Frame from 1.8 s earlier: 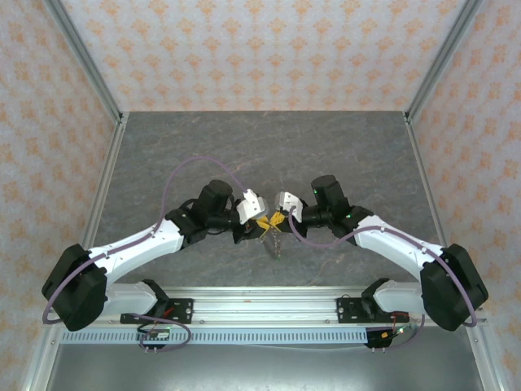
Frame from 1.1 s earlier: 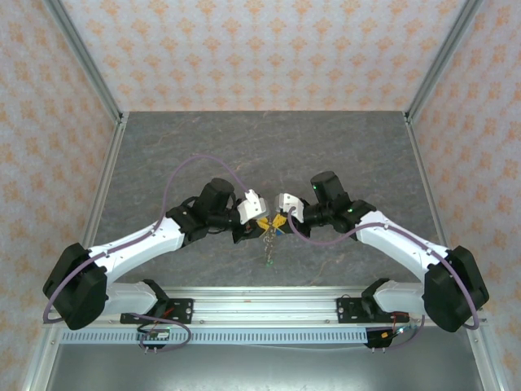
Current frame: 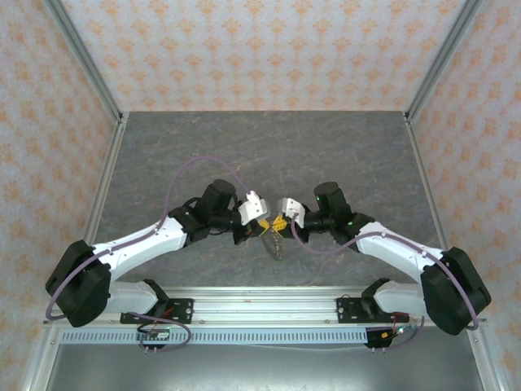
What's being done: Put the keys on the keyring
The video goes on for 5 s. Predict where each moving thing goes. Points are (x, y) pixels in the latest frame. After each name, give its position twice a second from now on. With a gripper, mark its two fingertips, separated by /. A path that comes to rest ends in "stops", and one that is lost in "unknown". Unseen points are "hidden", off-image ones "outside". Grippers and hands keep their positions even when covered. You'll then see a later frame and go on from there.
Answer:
key with green tag: (279, 257) (280, 258) (287, 252) (282, 256) (278, 259) (277, 258) (270, 261) (264, 263) (270, 260) (282, 256) (279, 257)
robot's right gripper: (274, 227)/(274, 225) (274, 227)/(276, 221) (280, 225)/(281, 217) (273, 224)/(274, 217) (272, 224)/(272, 223) stops

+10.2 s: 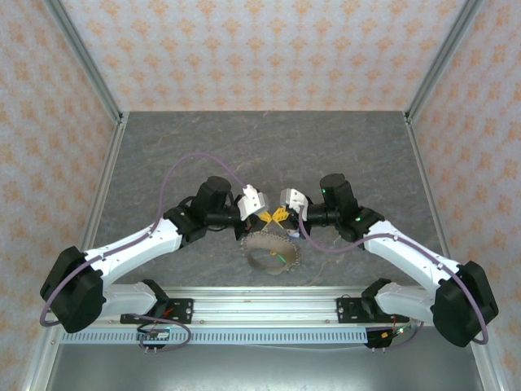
metal keyring plate with small rings: (270, 252) (270, 251) (270, 252) (270, 252) (269, 253) (269, 253) (269, 253) (266, 251) (264, 248) (261, 244) (260, 242)
key with blue tag: (294, 235) (298, 242) (298, 242) (298, 242) hidden hidden hidden hidden hidden (292, 246) (291, 247)
key with yellow tag: (273, 253) hidden hidden hidden hidden hidden hidden hidden hidden (289, 244) (284, 243)
robot's left gripper: (271, 219)/(271, 220) (258, 211)/(259, 212) (208, 194)/(224, 194) (196, 221)/(220, 215) (215, 243)/(237, 238) (240, 248)/(259, 246) (250, 244)/(267, 242) (255, 235)/(273, 232) (258, 222)/(276, 219) (234, 224)/(254, 221) (231, 234)/(251, 230)
robot's right gripper: (274, 218)/(274, 218) (286, 212)/(292, 208) (298, 216)/(306, 217) (300, 231)/(308, 234) (297, 242)/(304, 244) (294, 243)/(302, 246) (292, 248)/(299, 251) (286, 250)/(292, 252) (272, 252)/(279, 254) (289, 232)/(296, 234) (279, 232)/(287, 235)

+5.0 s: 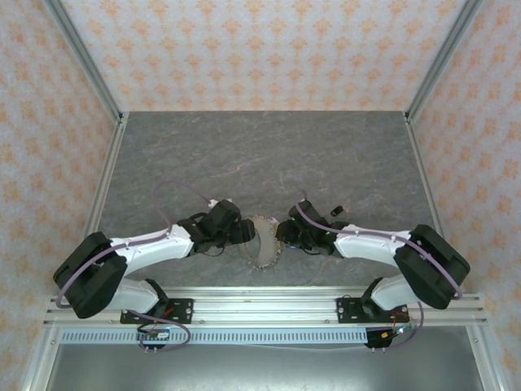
metal keyring plate with small rings: (260, 242) (260, 243) (258, 244) (258, 243) (260, 237) (263, 205) (265, 174) (265, 156) (261, 156) (256, 156) (250, 153)
key with blue tag: (291, 247) (287, 247) (284, 248) (283, 248) (285, 244) (284, 220) (282, 196) (280, 182) (275, 182) (270, 182) (267, 176)
key with yellow tag: (284, 243) (281, 242) (279, 242) (279, 241) hidden hidden hidden (273, 185) (268, 187) (264, 190) (263, 183)
robot's left gripper: (231, 234)/(250, 230) (238, 235)/(252, 232) (239, 235)/(249, 233) (239, 235)/(247, 233) (241, 234)/(248, 233) (237, 227)/(250, 224) (228, 186)/(250, 178) (238, 155)/(252, 145) (247, 154)/(249, 152) (246, 152)/(246, 152) (240, 149)/(240, 149)
robot's right gripper: (279, 232)/(287, 235) (272, 230)/(279, 233) (271, 230)/(275, 233) (271, 231)/(274, 233) (270, 227)/(274, 229) (274, 221)/(274, 221) (292, 181)/(292, 181) (283, 150)/(283, 150) (281, 149)/(281, 149) (277, 153)/(278, 155) (274, 158)/(279, 164)

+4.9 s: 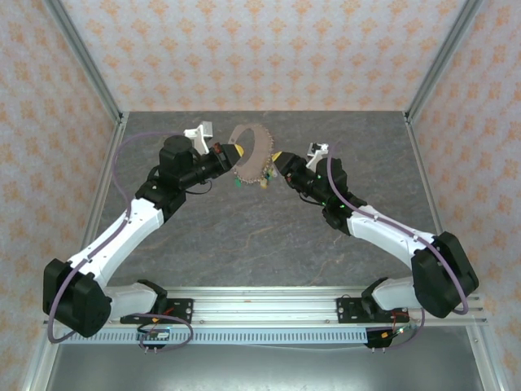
metal keyring plate with small rings: (251, 153) (248, 151) (247, 152) (247, 156) (249, 160) (250, 163) (251, 164) (250, 164) (248, 164) stops
key with green tag: (238, 182) (233, 183) (232, 184) (229, 190) (226, 193) (224, 195) (224, 197) stops
key with blue tag: (268, 177) (265, 173) (265, 176) (260, 184) (259, 191) (258, 193) (257, 194) hidden hidden hidden hidden
key with yellow tag: (264, 183) (261, 181) (260, 185) (254, 188) (252, 195) (252, 197) (251, 199) hidden hidden hidden hidden
robot's left gripper: (241, 150)/(241, 150) (239, 148)/(239, 148) (239, 149)/(239, 149) (237, 150)/(237, 150) (238, 158)/(238, 158) (238, 160)/(238, 160) (239, 161)/(239, 161) (239, 161)/(239, 161) (238, 161)/(238, 161) (236, 160)/(236, 160) (233, 159)/(233, 159)
robot's right gripper: (274, 157)/(278, 162) (287, 161)/(294, 166) (276, 176)/(285, 174) (253, 212)/(259, 202) (246, 219)/(251, 208) (243, 212)/(249, 202) (244, 209)/(250, 201) (245, 204)/(250, 197) (244, 199)/(248, 195) (243, 200)/(247, 196) (241, 202)/(244, 198)

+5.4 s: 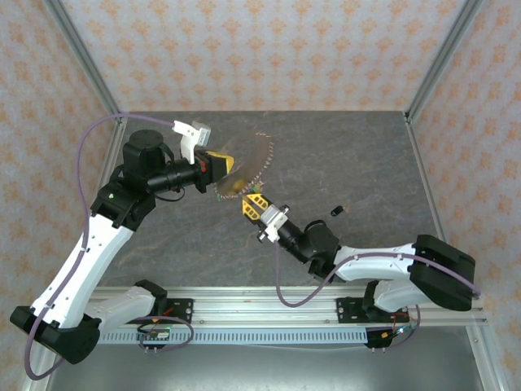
metal keyring plate with small rings: (243, 164) (243, 165) (241, 165) (242, 166) (242, 167) (236, 170) (235, 189) (233, 208) (234, 221) (238, 225) (243, 229)
robot's left gripper: (232, 159)/(232, 159) (232, 162)/(232, 162) (231, 163)/(231, 163) (231, 163)/(232, 163) (231, 163)/(231, 163) (227, 167)/(228, 167) (221, 199)/(226, 197) (209, 231)/(221, 224) (198, 241)/(214, 235) (197, 233)/(210, 230) (210, 230)/(218, 228)
robot's right gripper: (244, 200)/(248, 195) (243, 198)/(247, 194) (238, 198)/(243, 192) (237, 196)/(241, 192) (241, 192)/(242, 192) (247, 194)/(247, 194) (247, 203)/(247, 203) (240, 217)/(240, 217) (244, 220)/(244, 220) (241, 246)/(241, 246) (260, 239)/(260, 239)

